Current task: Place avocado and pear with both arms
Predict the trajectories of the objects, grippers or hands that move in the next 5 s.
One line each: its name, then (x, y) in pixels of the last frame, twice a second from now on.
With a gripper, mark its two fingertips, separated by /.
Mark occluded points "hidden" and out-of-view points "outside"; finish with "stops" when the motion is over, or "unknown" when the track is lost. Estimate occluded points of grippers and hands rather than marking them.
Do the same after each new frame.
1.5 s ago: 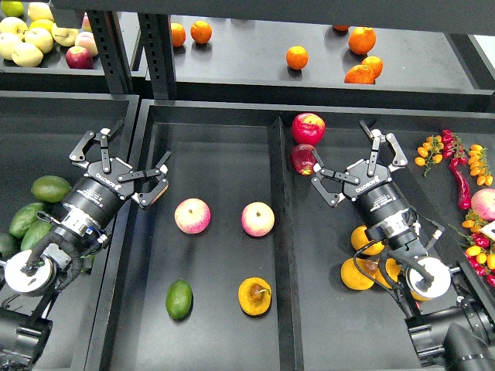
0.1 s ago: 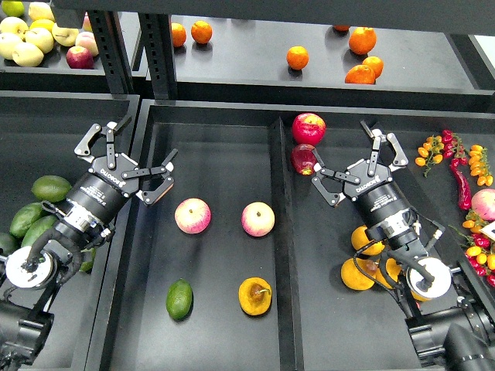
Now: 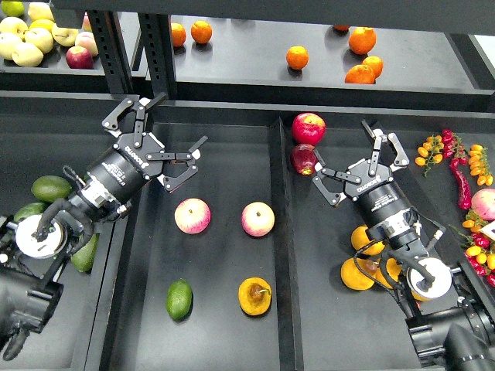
green avocado: (179, 300) (179, 300) (179, 300) (179, 300) (179, 300) (179, 300) (179, 300) (179, 300) (180, 301) (171, 261) (125, 207)
robot's left gripper: (145, 115)/(185, 150) (186, 135)/(192, 184) (180, 217)/(153, 248) (169, 252)/(134, 270) (175, 266)/(140, 282) (180, 273)/(145, 289) (186, 284)/(152, 300) (188, 289)/(158, 304) (187, 293)/(166, 303) (191, 278)/(172, 288) (121, 193)/(102, 207)
robot's right gripper: (365, 127)/(322, 151) (372, 130)/(328, 152) (398, 126)/(351, 145) stops

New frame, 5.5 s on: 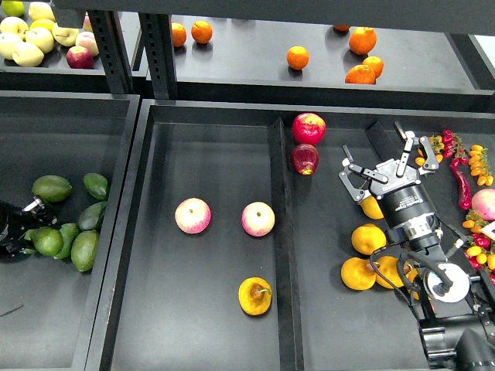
green avocado: (47, 240) (56, 264) (56, 273) (56, 277) (56, 277) (56, 277) hidden hidden hidden hidden hidden
robot's left gripper: (51, 229)/(31, 247) (62, 251)/(40, 271) (65, 252)/(36, 279) (88, 205)/(71, 242) (125, 169)/(140, 209) (94, 136)/(136, 167) (87, 159)/(131, 185) (91, 161)/(135, 187) (93, 162)/(137, 189) (97, 166)/(140, 192) (99, 166)/(142, 194)
robot's right gripper: (398, 129)/(351, 147) (400, 127)/(353, 146) (400, 127)/(353, 146) (399, 127)/(352, 146) (399, 127)/(352, 145) (400, 121)/(352, 139) (353, 105)/(309, 138) (319, 158)/(312, 205) (304, 217)/(323, 253) (265, 246)/(288, 280) (262, 267)/(285, 300)

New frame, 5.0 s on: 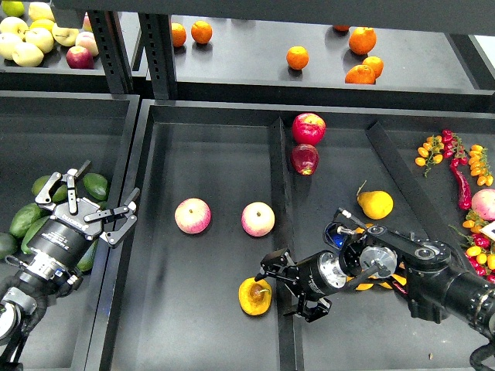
yellow pear: (254, 296) (254, 296) (254, 296) (255, 297) (253, 293) (266, 268) (289, 233) (326, 251) (329, 277) (328, 281) (328, 281)
robot's right gripper: (262, 267)/(285, 300) (259, 269)/(281, 303) (255, 272)/(272, 299) (255, 282)/(266, 301) (257, 282)/(261, 292) (253, 265)/(256, 275) (286, 224)/(289, 234) (331, 237)/(334, 248) (335, 266)/(340, 283) (339, 253)/(351, 292) (361, 202)/(362, 243)

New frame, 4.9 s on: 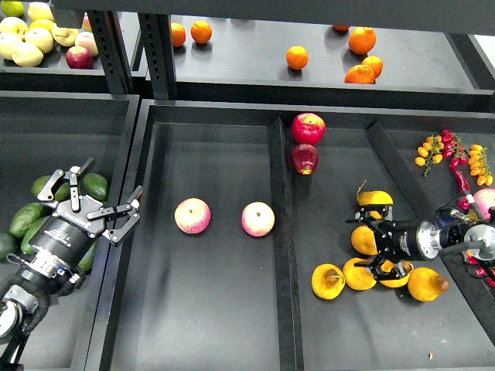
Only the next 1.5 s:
robot's left gripper: (102, 164)/(145, 191) (102, 160)/(145, 188) (100, 151)/(145, 180) (91, 145)/(138, 171)
robot's right gripper: (357, 221)/(362, 261) (356, 130)/(334, 168) (352, 103)/(313, 126) (384, 113)/(338, 127)

